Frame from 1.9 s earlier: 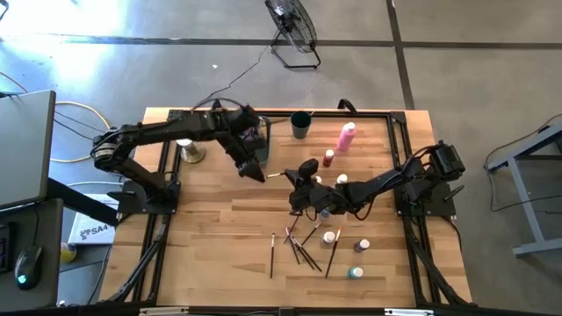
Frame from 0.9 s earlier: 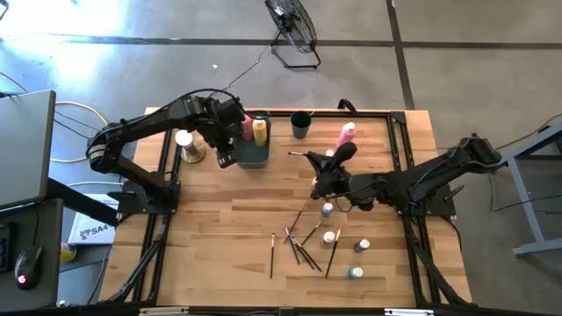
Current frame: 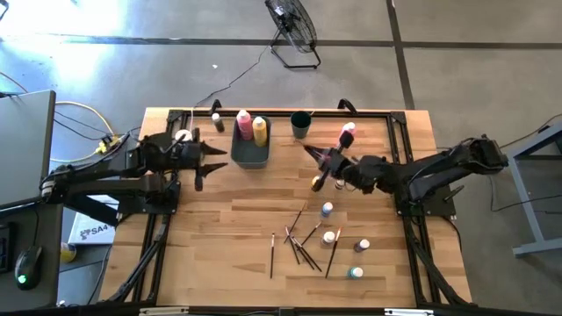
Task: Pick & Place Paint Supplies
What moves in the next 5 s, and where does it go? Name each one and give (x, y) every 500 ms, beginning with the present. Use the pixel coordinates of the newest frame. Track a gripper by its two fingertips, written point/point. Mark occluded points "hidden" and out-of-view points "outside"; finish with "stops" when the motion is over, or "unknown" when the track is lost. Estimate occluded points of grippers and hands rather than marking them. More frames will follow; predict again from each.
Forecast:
thin paintbrush: (306, 148) (309, 150) (300, 154) (278, 161) (264, 166) stops
robot's left gripper: (227, 153)/(228, 163) (228, 162)/(228, 172) (230, 159)/(230, 169) (238, 166)/(237, 176) (255, 170)/(253, 180) (274, 171)/(271, 181) (273, 175)/(273, 178) stops
robot's right gripper: (306, 148)/(306, 147) (309, 148)/(309, 148) (304, 155)/(304, 154) (276, 161)/(276, 161) (263, 166)/(263, 166) (263, 170)/(263, 170) (263, 170)/(263, 170) (263, 171)/(262, 168) (265, 175)/(265, 164) (265, 170)/(265, 167) (265, 169)/(265, 168)

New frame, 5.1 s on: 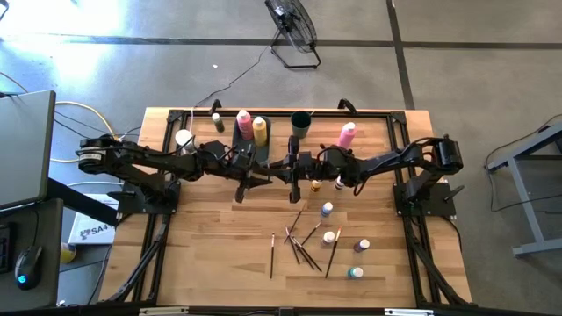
thin paintbrush: (262, 169) (263, 167) (273, 149) (288, 117) (294, 114) (295, 116) (296, 118) stops
robot's left gripper: (275, 176)/(273, 182) (274, 169)/(271, 182) (260, 162)/(258, 176) (250, 163)/(248, 176) (250, 163)/(248, 176) (250, 164)/(248, 177) stops
robot's right gripper: (265, 169)/(265, 168) (265, 168)/(265, 167) (272, 147)/(272, 146) (287, 105)/(287, 105) (293, 97)/(294, 97) (294, 101)/(295, 101) (294, 103)/(296, 101) (291, 102)/(298, 97) (301, 125)/(305, 118) (317, 165)/(318, 162) (322, 159)/(322, 159)

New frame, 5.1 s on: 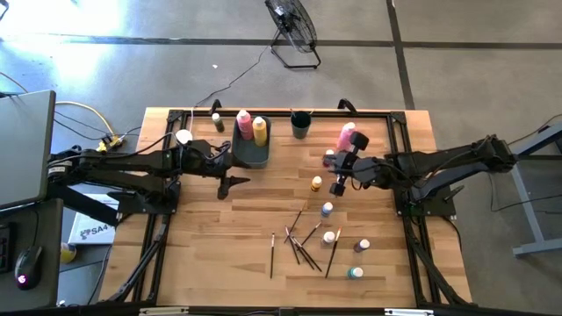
robot's right gripper: (325, 155)/(325, 154) (336, 125)/(336, 125) (340, 112)/(340, 112) (348, 117)/(348, 117) (351, 122)/(356, 119) (347, 124)/(359, 119) (345, 127)/(357, 122) (345, 127)/(356, 123) stops

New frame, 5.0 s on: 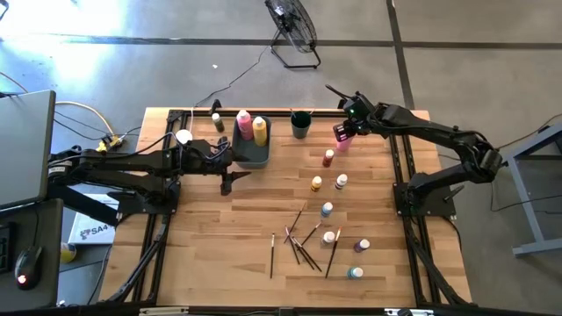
light pink paint bottle: (346, 137) (346, 136) (342, 125) (324, 124) (301, 142) (294, 149) (285, 157) (286, 160) (285, 165) stops
robot's right gripper: (347, 126)/(352, 124) (347, 125)/(353, 123) (343, 115)/(349, 113) (329, 117)/(335, 113) (306, 133)/(311, 129) (295, 143)/(299, 139) (284, 149)/(288, 144) (284, 152)/(287, 147) (282, 157)/(286, 151) (279, 160)/(284, 151) (279, 163)/(285, 150)

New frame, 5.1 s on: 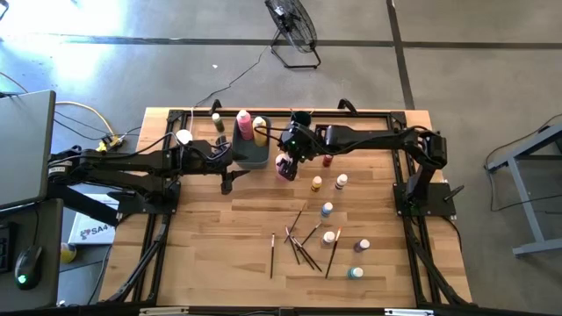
robot's left gripper: (248, 158)/(250, 170) (248, 159)/(250, 171) (247, 160)/(249, 172) (247, 160)/(249, 171) (249, 157)/(251, 169) (257, 159)/(259, 171) (253, 146)/(258, 157) (254, 143)/(255, 148) (252, 145)/(252, 146) (258, 144)/(258, 144) (258, 146)/(258, 146)
robot's right gripper: (279, 164)/(285, 152) (295, 155)/(299, 140) (333, 158)/(336, 147) (345, 157)/(347, 149) (359, 158)/(360, 149) (354, 161)/(355, 154) (354, 157)/(356, 149) stops

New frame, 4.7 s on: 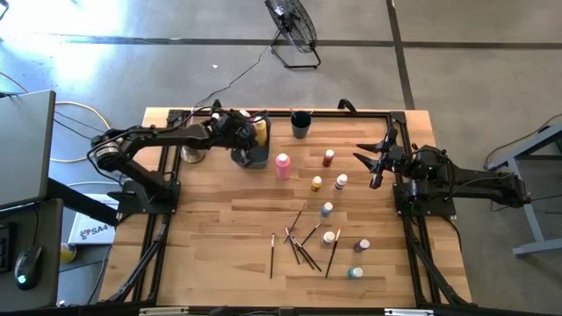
robot's left gripper: (258, 143)/(258, 143) (261, 146)/(261, 146) (259, 147)/(259, 147) (256, 138)/(256, 138) (255, 141)/(255, 141) (258, 143)/(258, 143) (262, 144)/(262, 144) (259, 140)/(259, 140) (262, 136)/(262, 136) (260, 131)/(260, 131) (260, 138)/(260, 138)

